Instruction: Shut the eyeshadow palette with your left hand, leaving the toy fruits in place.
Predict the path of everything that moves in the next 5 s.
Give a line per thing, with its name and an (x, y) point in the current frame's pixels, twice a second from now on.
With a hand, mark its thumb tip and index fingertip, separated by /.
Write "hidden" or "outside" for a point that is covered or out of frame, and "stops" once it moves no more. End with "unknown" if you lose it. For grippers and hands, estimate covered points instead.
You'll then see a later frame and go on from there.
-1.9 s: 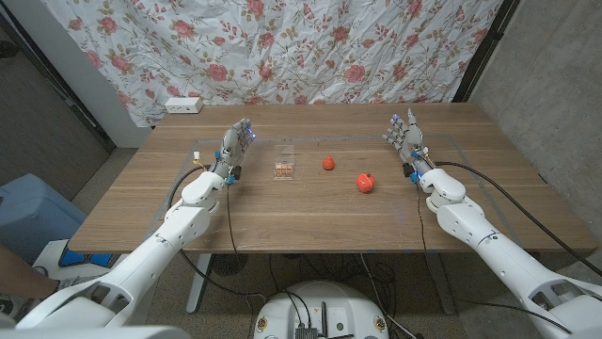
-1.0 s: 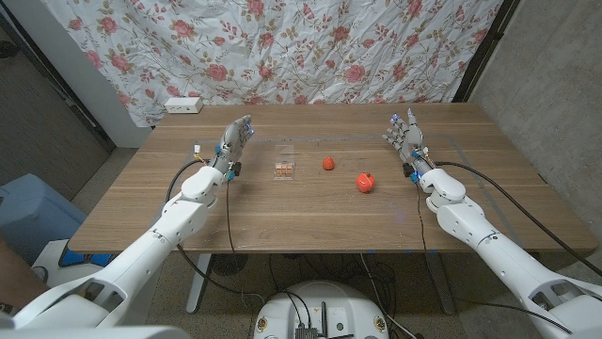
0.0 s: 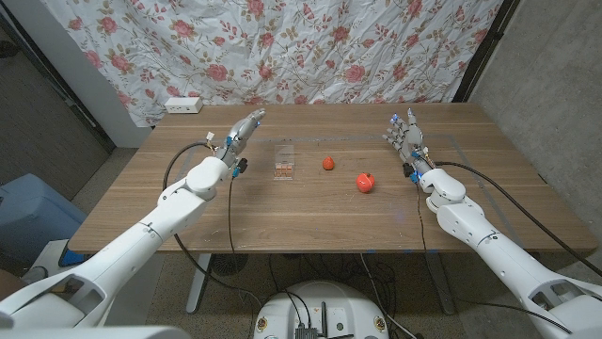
left robot hand: (264, 113)/(262, 109) (274, 114)/(272, 110) (285, 117)/(279, 112) (293, 119)/(283, 114) (299, 120)/(285, 116) (300, 123)/(285, 121) (301, 126)/(286, 126) (301, 128)/(286, 131) (301, 130)/(288, 138) (300, 132)/(287, 141) (300, 134)/(286, 144)

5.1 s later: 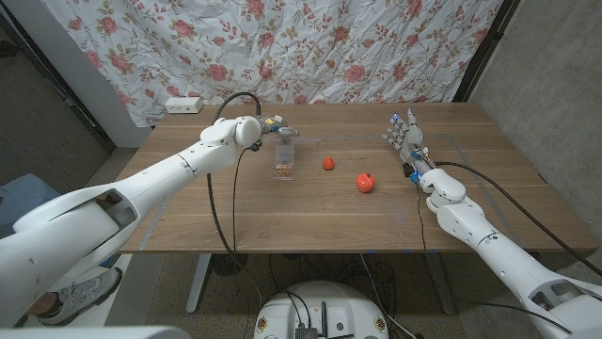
left robot hand: (300, 135)/(286, 144) (301, 137)/(286, 146) (301, 138)/(286, 148) (301, 138)/(285, 148) (301, 137)/(285, 148) (301, 137)/(285, 149) (300, 138)/(284, 150) (298, 140)/(283, 151) (297, 142)/(282, 153) stops

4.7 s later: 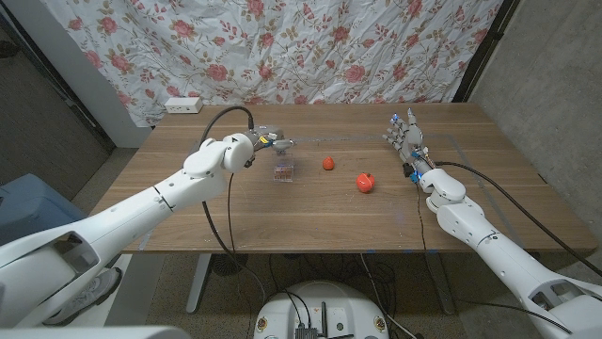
left robot hand: (295, 144)/(281, 154) (293, 146)/(280, 157) (291, 148)/(279, 159) (289, 152)/(278, 160) (286, 156)/(275, 159) (283, 159)/(274, 157) (282, 162)/(276, 158) (281, 165)/(277, 159) (281, 170)/(278, 160) (280, 174)/(279, 163) (280, 179)/(279, 167)

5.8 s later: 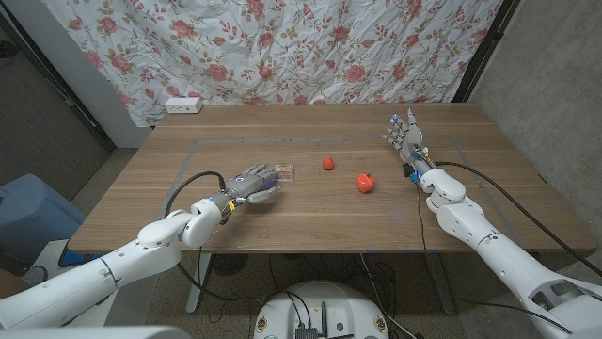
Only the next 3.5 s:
left robot hand: (280, 187)/(279, 173) (281, 188)/(280, 174) (282, 189)/(281, 174) (282, 189)/(282, 174) (278, 176)/(278, 164) (274, 164)/(273, 155) (268, 152)/(267, 144) (260, 142)/(259, 135)

